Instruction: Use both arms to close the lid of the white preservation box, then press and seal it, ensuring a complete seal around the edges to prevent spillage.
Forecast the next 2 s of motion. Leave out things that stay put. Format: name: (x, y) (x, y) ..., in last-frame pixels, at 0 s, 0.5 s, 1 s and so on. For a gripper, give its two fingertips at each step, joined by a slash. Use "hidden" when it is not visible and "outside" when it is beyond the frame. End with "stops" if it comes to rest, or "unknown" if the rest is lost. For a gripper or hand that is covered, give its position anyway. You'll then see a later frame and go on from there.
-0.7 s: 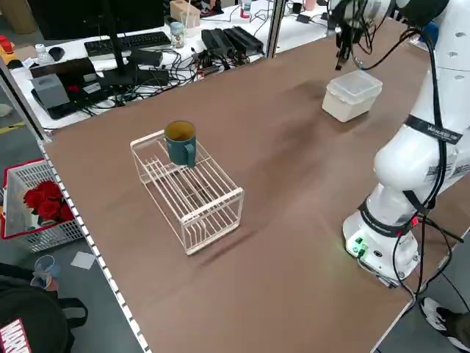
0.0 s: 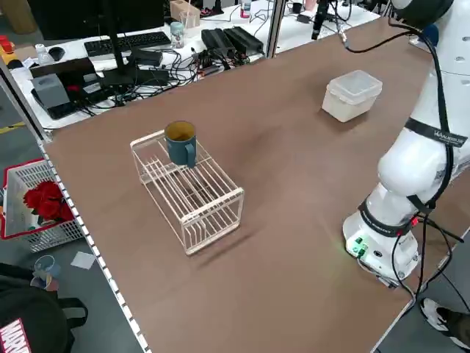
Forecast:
black robot gripper: (313, 39)/(316, 40) (293, 24)/(296, 24) outside outside outside

